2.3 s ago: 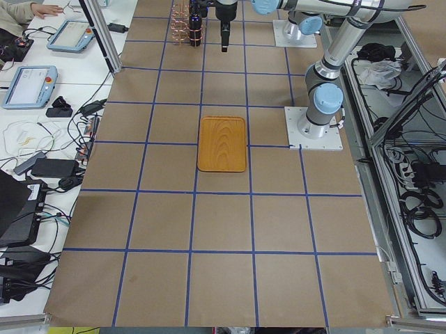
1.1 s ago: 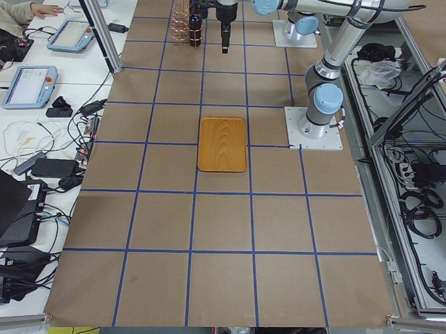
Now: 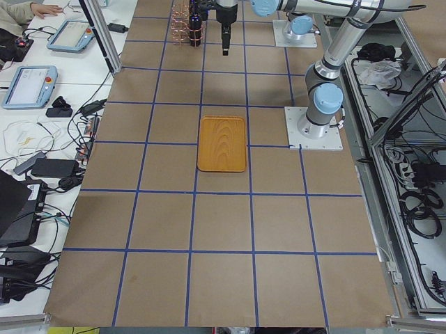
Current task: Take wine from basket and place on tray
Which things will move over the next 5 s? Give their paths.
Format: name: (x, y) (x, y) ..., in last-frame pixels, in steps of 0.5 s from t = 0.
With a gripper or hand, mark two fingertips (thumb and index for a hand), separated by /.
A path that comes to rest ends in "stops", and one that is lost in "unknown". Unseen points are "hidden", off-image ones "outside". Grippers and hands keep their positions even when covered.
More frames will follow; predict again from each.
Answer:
robot's right gripper: outside outside (196, 1)/outside (195, 2)/outside (196, 1)/outside (196, 2)/outside outside outside outside outside outside

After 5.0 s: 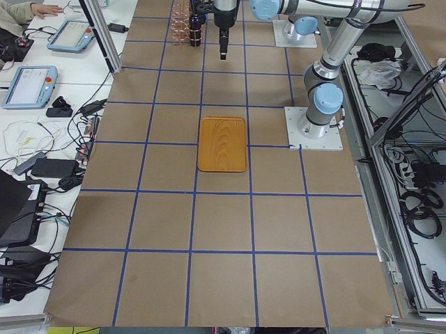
dark wine bottle: hidden hidden (221, 46) (223, 57) (226, 58) stops
robot's left gripper: (223, 59)/(223, 47) (222, 63)/(222, 50) (221, 68)/(221, 54) (221, 69)/(221, 55) (221, 69)/(221, 55) (221, 69)/(221, 55) (221, 69)/(221, 55) (221, 68)/(221, 55) (221, 63)/(220, 49) (225, 45)/(225, 32) (232, 35)/(233, 23)
robot's right gripper: outside (229, 11)/(230, 8) (223, 34)/(225, 30) (225, 46)/(226, 42) (232, 46)/(233, 42) (231, 47)/(232, 43) (230, 47)/(231, 43) (227, 47)/(231, 36) (217, 22)/(218, 11) outside outside

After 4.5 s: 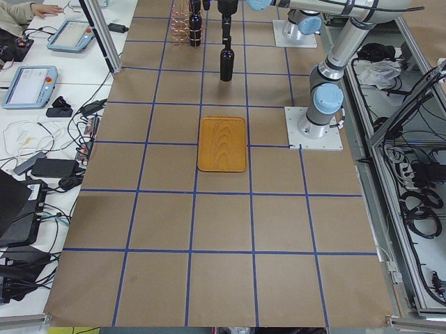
person's hand: (56, 6)/(63, 9) (56, 6)/(63, 9) (54, 6)/(60, 10) (51, 6)/(57, 10) (41, 8)/(46, 13) outside outside outside outside outside outside
robot's left gripper: (225, 44)/(225, 30) (232, 35)/(234, 23) (231, 43)/(233, 32) (230, 50)/(233, 39) (230, 49)/(232, 43) (231, 46)/(231, 46) (230, 48)/(232, 42) (225, 47)/(229, 36) (226, 49)/(229, 38) (228, 48)/(229, 43) (225, 45)/(226, 40)

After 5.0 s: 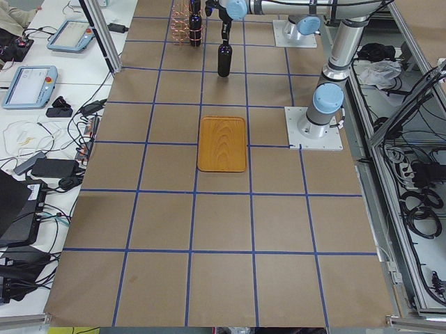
dark wine bottle: (225, 56) (220, 76) (215, 97) (212, 116) (217, 126) (218, 128) stops
robot's left gripper: (226, 45)/(227, 40) (210, 50)/(211, 45) (203, 74)/(205, 70) (211, 103)/(213, 97) (216, 113)/(217, 108) (216, 116)/(217, 110) (217, 117)/(219, 107) (219, 111)/(220, 95) (218, 89)/(217, 74) (219, 63)/(218, 49) (223, 54)/(224, 40)

